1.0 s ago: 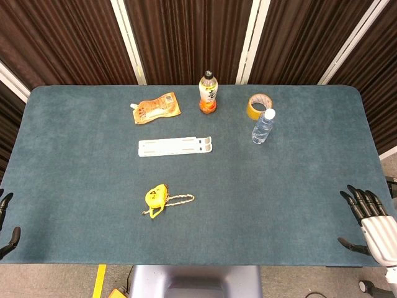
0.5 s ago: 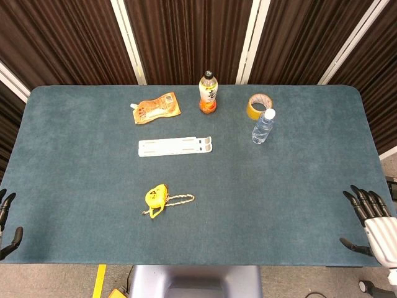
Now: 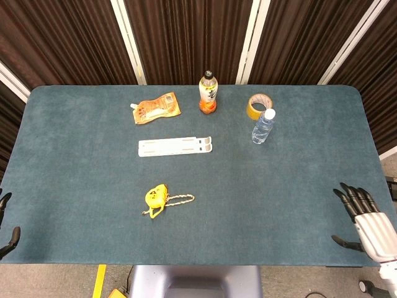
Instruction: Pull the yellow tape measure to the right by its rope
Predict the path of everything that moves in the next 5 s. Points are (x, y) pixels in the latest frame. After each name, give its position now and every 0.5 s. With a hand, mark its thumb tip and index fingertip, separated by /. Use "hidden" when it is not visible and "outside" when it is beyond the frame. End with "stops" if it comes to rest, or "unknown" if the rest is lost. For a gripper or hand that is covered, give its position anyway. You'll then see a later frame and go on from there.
yellow tape measure with rope: (158, 198) (158, 198) (158, 198) (158, 198) (158, 198) (158, 198) (158, 198) (158, 198) (160, 198) (161, 198) (172, 202)
left robot hand: (18, 228)/(11, 193) (17, 227)/(10, 192) (11, 227)/(3, 193) (3, 228)/(0, 194) (1, 228)/(0, 195) (0, 228)/(0, 195) (0, 229)/(0, 195) (0, 229)/(0, 195) (1, 228)/(0, 195) (4, 229)/(0, 195) (8, 230)/(1, 195)
right robot hand: (332, 237)/(334, 190) (274, 218)/(262, 180) (218, 210)/(210, 184) (202, 202)/(198, 183) (192, 199)/(191, 189) (189, 203)/(189, 194) (187, 202)/(187, 196) (185, 202)/(187, 197) (194, 199)/(197, 194) (218, 197)/(221, 192) (255, 201)/(258, 196)

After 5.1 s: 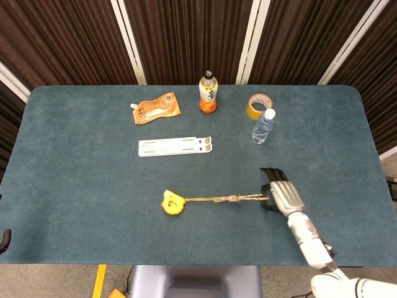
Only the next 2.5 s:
yellow tape measure with rope: (174, 203) (210, 207) (250, 211) (275, 212) (284, 212) (285, 212)
left robot hand: (9, 230)/(1, 196) (15, 230)/(9, 196) stops
right robot hand: (262, 202)/(265, 197) (300, 201)/(304, 196) (338, 189)/(343, 184) (364, 187)/(370, 182) (358, 185)/(363, 177) (331, 189)/(342, 159)

